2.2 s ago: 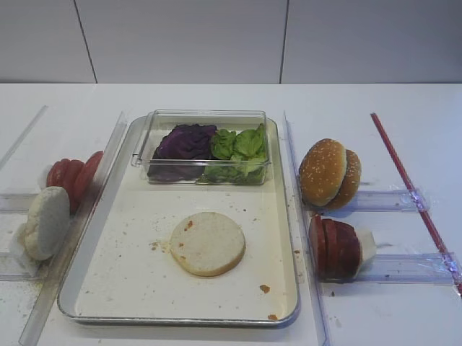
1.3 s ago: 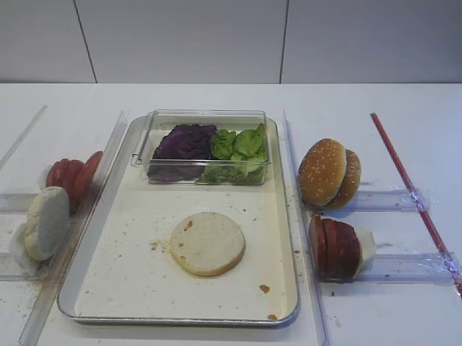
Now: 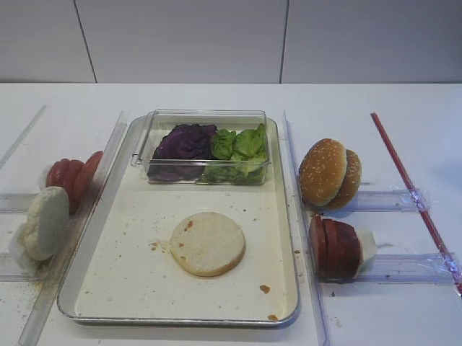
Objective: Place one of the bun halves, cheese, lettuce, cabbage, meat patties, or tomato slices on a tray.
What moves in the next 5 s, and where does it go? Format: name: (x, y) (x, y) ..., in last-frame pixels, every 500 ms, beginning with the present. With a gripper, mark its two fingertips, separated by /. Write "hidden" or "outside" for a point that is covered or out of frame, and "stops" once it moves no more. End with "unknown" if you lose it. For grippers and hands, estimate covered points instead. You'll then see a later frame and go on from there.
green lettuce leaf: (239, 145) (239, 145) (239, 145) (239, 145) (239, 145) (239, 145) (239, 147) (239, 149) (240, 148) (233, 134) (230, 122)
black robot gripper: outside (365, 37)/(428, 44) (239, 79)/(291, 78) (217, 112)/(264, 109) (217, 134)/(260, 129) (214, 143)/(256, 139) (215, 150)/(253, 147) (225, 153)/(247, 151) (233, 149)/(241, 148) (227, 130)/(233, 129) (225, 115)/(232, 115)

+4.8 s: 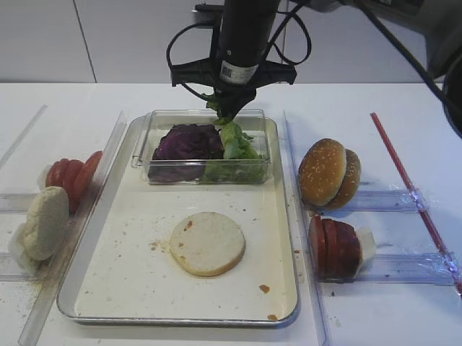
green lettuce leaf: (228, 126) (231, 117) (218, 129) (209, 170) (220, 201) (228, 215) (218, 241) (212, 250) (206, 251) stops
black robot gripper: (222, 120)/(229, 120) (228, 110)/(235, 110) (217, 121)/(224, 121) (208, 160)/(215, 160) (218, 190)/(226, 190) (225, 204)/(232, 204) (211, 228)/(220, 228) (199, 233)/(224, 230) (175, 218)/(241, 209) (184, 188)/(248, 183) (217, 151)/(277, 153)

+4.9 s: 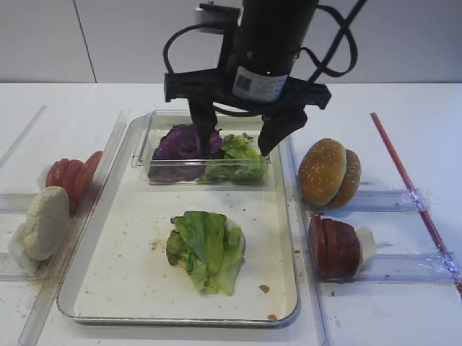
black robot gripper: (204, 155)/(264, 156) (281, 132)/(344, 135) (377, 134)/(428, 139) outside outside outside outside outside outside outside outside

